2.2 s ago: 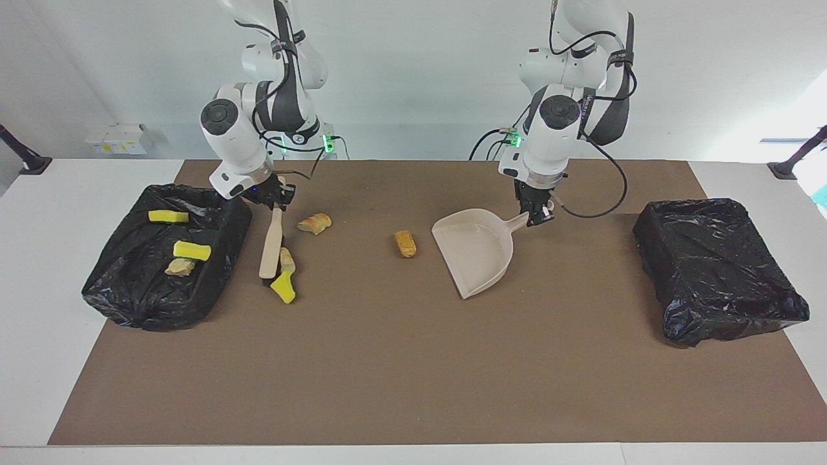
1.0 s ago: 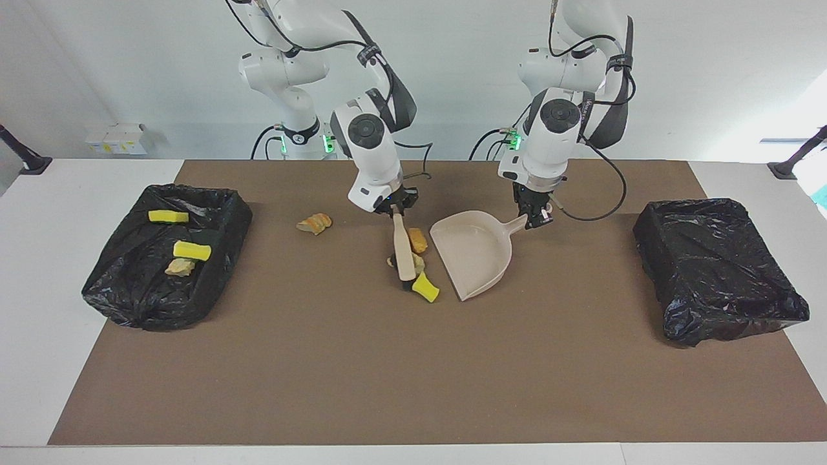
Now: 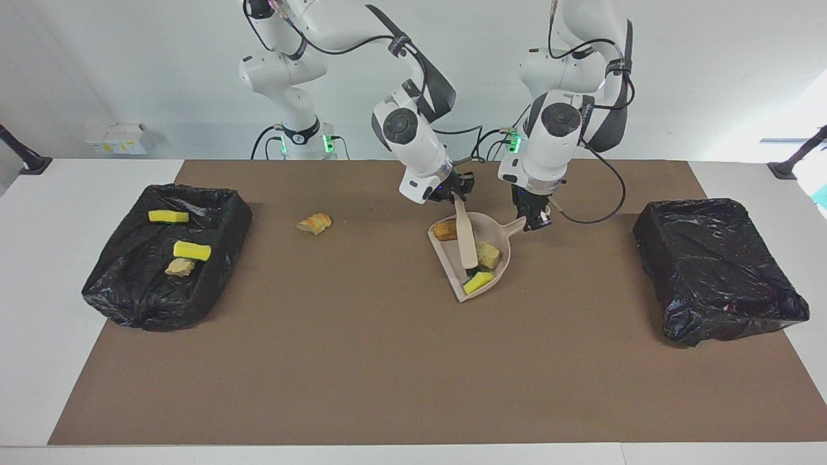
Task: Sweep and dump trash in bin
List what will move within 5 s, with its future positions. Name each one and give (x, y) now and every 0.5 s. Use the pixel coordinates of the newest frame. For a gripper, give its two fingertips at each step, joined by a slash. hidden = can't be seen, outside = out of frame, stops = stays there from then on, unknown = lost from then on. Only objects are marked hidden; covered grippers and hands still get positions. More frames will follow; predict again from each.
beige hand brush: (465, 235) (398, 209) (347, 210) (307, 203) (301, 204) (321, 224) (363, 241) (413, 243) (428, 239) (409, 228) (421, 212)
beige dustpan: (474, 253) (473, 254) (471, 256) (468, 257) (468, 257) (468, 257) (468, 257) (468, 257) (470, 259) (488, 272) (550, 284)
yellow sponge piece: (478, 282) (481, 269) (479, 269) (476, 270) (476, 270) (476, 270) (476, 270) (476, 270) (479, 272) (504, 284) (572, 297)
pale bread chunk: (487, 254) (481, 253) (479, 254) (476, 254) (476, 254) (476, 254) (476, 254) (476, 255) (480, 257) (500, 268) (560, 278)
orange-brown nugget: (446, 230) (447, 231) (444, 232) (441, 234) (441, 234) (441, 234) (441, 234) (446, 234) (469, 236) (483, 248) (533, 262)
golden croissant piece: (314, 223) (314, 223) (314, 223) (314, 223) (314, 223) (335, 236) (378, 251) (427, 252) (452, 250) (467, 265) (523, 284)
robot's left gripper: (519, 223)/(525, 232) (518, 223)/(525, 232) (515, 226)/(521, 234) (513, 227)/(520, 236) (513, 227)/(519, 236) (513, 227)/(519, 236) (513, 227)/(519, 236) (513, 227)/(519, 236) (512, 227)/(519, 236) (520, 230)/(529, 238) (567, 234)/(579, 240)
robot's right gripper: (442, 172)/(451, 169) (391, 173)/(399, 173) (353, 175)/(361, 179) (323, 166)/(330, 171) (322, 170)/(329, 174) (331, 192)/(339, 194) (363, 208)/(372, 208) (408, 209)/(417, 207) (418, 205)/(427, 203) (390, 194)/(399, 192) (419, 174)/(427, 173)

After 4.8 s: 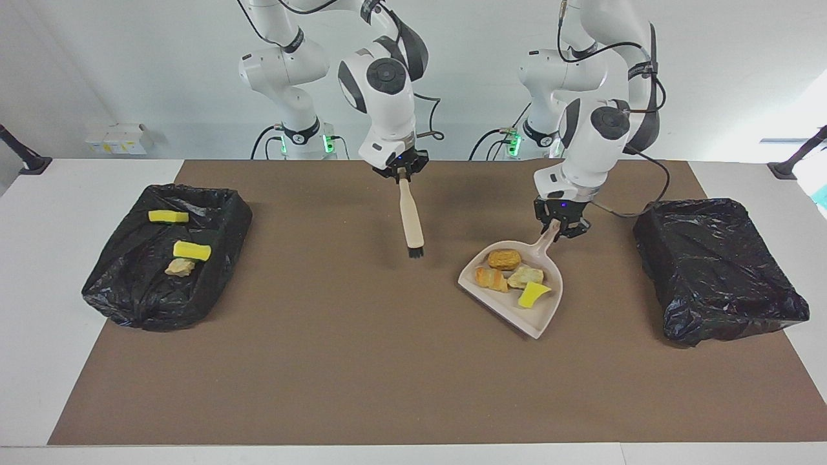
beige hand brush: (411, 216) (433, 208) stops
beige dustpan: (514, 282) (591, 287) (698, 266) (748, 253) (766, 236) (776, 235) (788, 238) (795, 241) (781, 262) (579, 284) (460, 298)
yellow sponge piece: (534, 294) (616, 299) (722, 277) (773, 262) (783, 254) (754, 261) (735, 273) (726, 280) hidden (726, 280) (726, 280)
pale bread chunk: (526, 276) (600, 281) (697, 261) (745, 246) (772, 235) (754, 240) (735, 244) stops
orange-brown nugget: (504, 258) (568, 266) (660, 249) (706, 237) (735, 221) (728, 222) (715, 230) (707, 235) stops
golden croissant piece: (491, 279) (560, 290) (662, 277) (711, 264) (726, 247) (713, 250) (708, 258) stops
robot's left gripper: (539, 234)/(549, 241) (605, 231)/(619, 236) (669, 210)/(683, 213) (754, 185)/(770, 187) (798, 173)/(816, 177) outside outside outside (754, 214)/(774, 218) (573, 224)/(588, 227) (465, 242)/(478, 244)
robot's right gripper: (398, 181)/(407, 180) (428, 176)/(436, 176) (422, 175)/(445, 174) (382, 166)/(418, 163) (314, 176)/(354, 168) (239, 186)/(284, 180) (209, 183)/(256, 183) (192, 184)/(239, 186) (172, 182)/(218, 184) (181, 180)/(229, 181) (181, 181)/(228, 183)

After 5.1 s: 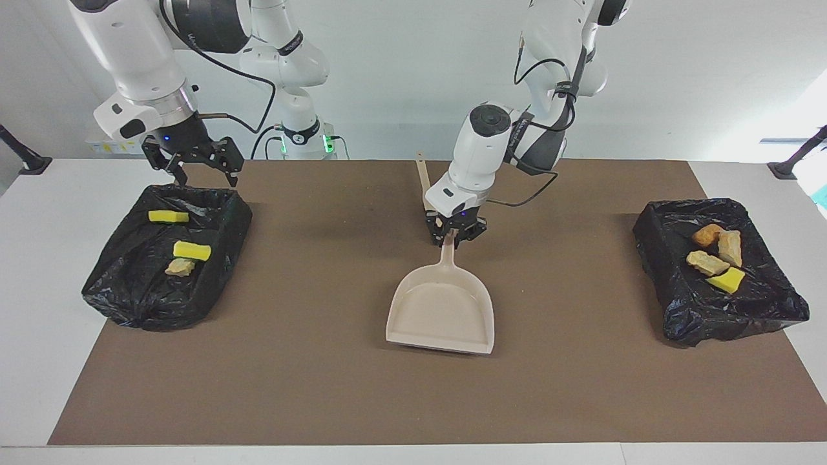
robot's left gripper: (447, 247)/(460, 248) (434, 249)/(446, 251) (432, 251)/(444, 252) (426, 249)/(438, 250) (424, 255)/(436, 255) (416, 256)/(448, 256) (468, 259)/(505, 258) (559, 216)/(600, 219) (612, 171)/(656, 173) (627, 149)/(671, 150) (639, 143)/(683, 144)

